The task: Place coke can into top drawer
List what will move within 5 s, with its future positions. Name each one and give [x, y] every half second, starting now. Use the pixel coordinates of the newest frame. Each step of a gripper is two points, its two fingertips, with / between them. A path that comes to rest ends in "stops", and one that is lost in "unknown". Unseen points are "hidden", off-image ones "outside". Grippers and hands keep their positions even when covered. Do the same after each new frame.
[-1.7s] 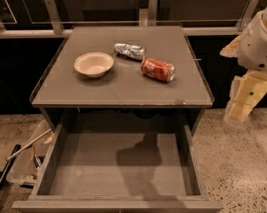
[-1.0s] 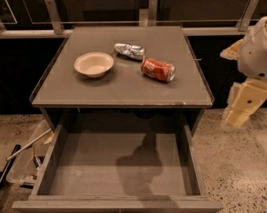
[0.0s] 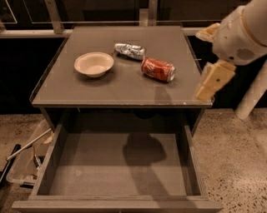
red coke can: [158, 69] [158, 69] [158, 69] [158, 69] [158, 69] [158, 69] [157, 69] [157, 70] [157, 69] [161, 71] [169, 72]
robot gripper: [199, 99]/[196, 35] [182, 87]/[181, 35] [173, 83]/[174, 36] [167, 83]/[171, 40] [161, 83]/[169, 45] [159, 79]/[165, 50] [157, 75]/[161, 55] [155, 73]/[158, 59] [156, 72]/[159, 58] [159, 74]/[162, 60] [168, 75]/[171, 61]

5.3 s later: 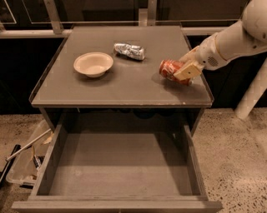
red coke can: [176, 73] [183, 74] [188, 91] [190, 112] [182, 130] [172, 140] [166, 144] [153, 149] [144, 149] [142, 150] [142, 150]
robot gripper: [175, 76]/[179, 61] [181, 78]/[185, 61] [186, 97]/[191, 77] [188, 119]/[192, 98] [182, 139]/[185, 119] [171, 149]/[175, 130] [164, 152]/[168, 133] [152, 157]/[156, 138] [143, 157]/[147, 140] [140, 157]/[144, 140] [140, 157]/[144, 141]

